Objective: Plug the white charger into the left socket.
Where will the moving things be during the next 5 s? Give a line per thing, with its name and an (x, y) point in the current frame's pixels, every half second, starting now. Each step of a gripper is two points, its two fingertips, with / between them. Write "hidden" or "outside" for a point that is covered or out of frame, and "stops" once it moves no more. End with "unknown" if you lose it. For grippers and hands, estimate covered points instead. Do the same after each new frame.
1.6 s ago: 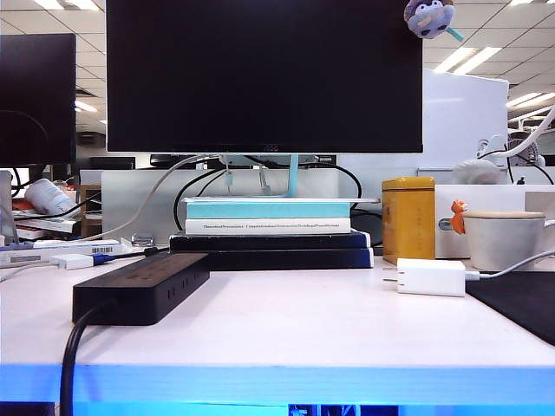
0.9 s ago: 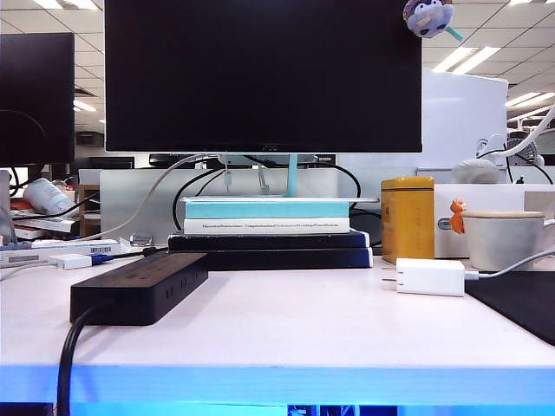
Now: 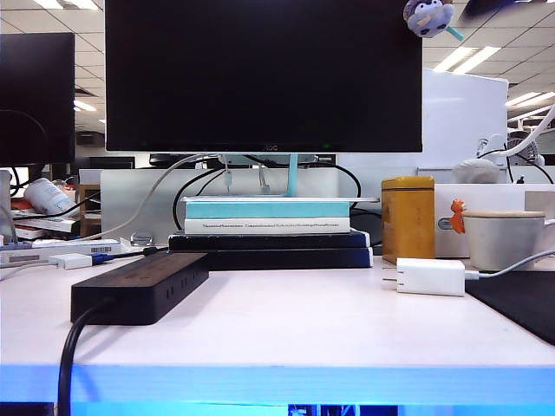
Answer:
white charger: (431, 277) (431, 277) (430, 278) (417, 269) (372, 221) (294, 113) (259, 56) (246, 28) (235, 19) (221, 12) (218, 10)
robot's left gripper: outside outside outside outside outside outside (200, 4)/(200, 4) outside/(206, 7) outside/(204, 5) outside/(211, 4) outside/(212, 10)
robot's right gripper: (460, 24)/(462, 24) (417, 196)/(433, 185) (429, 282)/(438, 264) (423, 282)/(430, 273) (355, 215)/(373, 223) (297, 70)/(305, 103) (240, 26)/(241, 64) (252, 22)/(245, 52) (245, 3)/(236, 31) outside/(212, 15) outside/(212, 15)

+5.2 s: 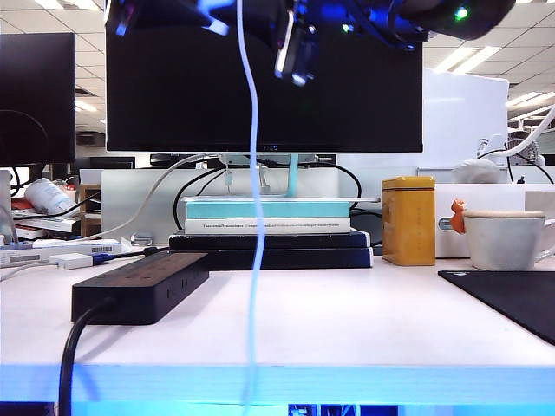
white charger: (217, 9) hidden hidden hidden (212, 4) (212, 2) (172, 2) hidden hidden hidden hidden
robot's left gripper: outside/(209, 15) outside/(210, 18) outside/(216, 7) outside/(214, 5) outside/(215, 1) outside outside outside outside outside outside
robot's right gripper: outside/(211, 10) outside outside outside/(208, 5) outside/(206, 2) outside outside/(253, 1) outside/(254, 18) outside/(233, 17) outside outside

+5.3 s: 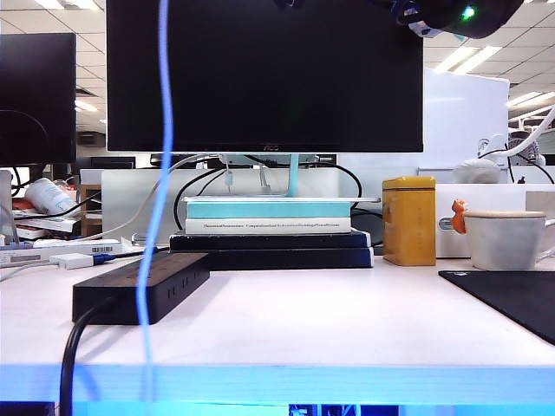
white charger: hidden hidden hidden hidden hidden hidden hidden (227, 3) (220, 11) (207, 19) (213, 28)
robot's left gripper: outside outside outside outside outside outside outside (214, 3)/outside (227, 11)/outside (194, 23)/(220, 17) (197, 38)/(223, 35)
robot's right gripper: outside outside outside outside outside outside outside outside outside outside/(266, 41) outside/(239, 31)

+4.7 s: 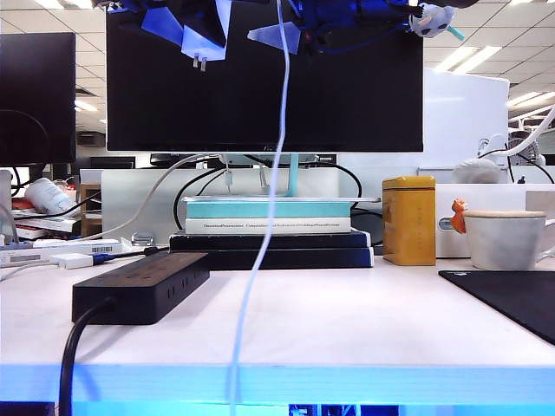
white charger: (208, 28) (216, 28) (219, 29) (221, 31) (220, 34) (215, 36) (212, 34) (225, 32) (228, 48) (190, 105) (171, 180)
robot's left gripper: (194, 38)/(220, 34) (201, 38)/(226, 35) (207, 38)/(232, 34) (208, 39)/(233, 34) (210, 38)/(234, 33) (208, 39)/(233, 35) (195, 46)/(237, 42) (172, 46)/(213, 49) (113, 22)/(158, 27) (88, 50)/(131, 38) (103, 55)/(144, 38)
robot's right gripper: outside/(252, 36) outside/(237, 33) outside/(235, 38) outside/(231, 32) outside/(228, 29) (213, 5)/(228, 28) (209, 1)/(223, 23) (220, 2)/(233, 23) (230, 22)/(239, 42) (198, 82)/(205, 100) (150, 137)/(161, 149)

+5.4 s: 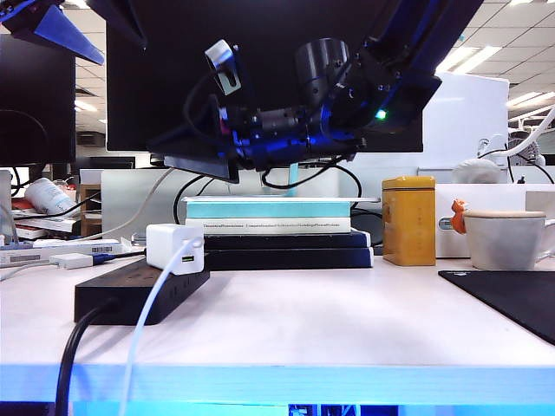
white charger: (175, 249) (175, 249) (175, 249) (175, 249) (175, 249) (175, 249) (174, 249) (173, 235) (181, 189) (165, 128) (152, 78)
robot's left gripper: (102, 59)/(142, 42) (83, 91)/(124, 82) (84, 87)/(124, 79) (84, 87)/(124, 79) (65, 87)/(109, 84) (64, 88)/(108, 85) (64, 89)/(107, 86) (62, 91)/(105, 87) (61, 89)/(105, 85) (113, 75)/(145, 55) (114, 75)/(146, 55)
robot's right gripper: (151, 146)/(167, 160) (176, 127)/(198, 155) (153, 200)/(198, 216) (150, 223)/(201, 221) (149, 237)/(198, 234) (148, 243)/(195, 241) (152, 245)/(193, 243) (161, 246)/(185, 245) (176, 184)/(198, 188) (150, 91)/(168, 106) (140, 71)/(157, 91)

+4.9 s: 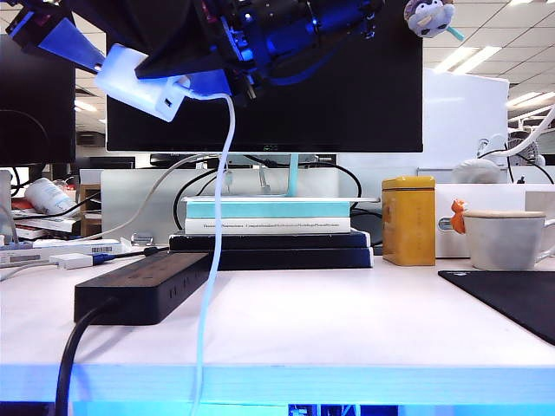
white charger: (142, 83) (176, 59) (191, 4) (206, 4) hidden hidden hidden hidden hidden (189, 1) hidden
robot's left gripper: (116, 74)/(148, 52) (107, 61)/(140, 49) (109, 8)/(138, 5) outside/(146, 13) outside outside outside outside outside outside outside
robot's right gripper: (139, 72)/(157, 90) (178, 27)/(191, 56) outside/(201, 17) outside/(213, 18) outside outside outside outside outside outside outside/(231, 21)

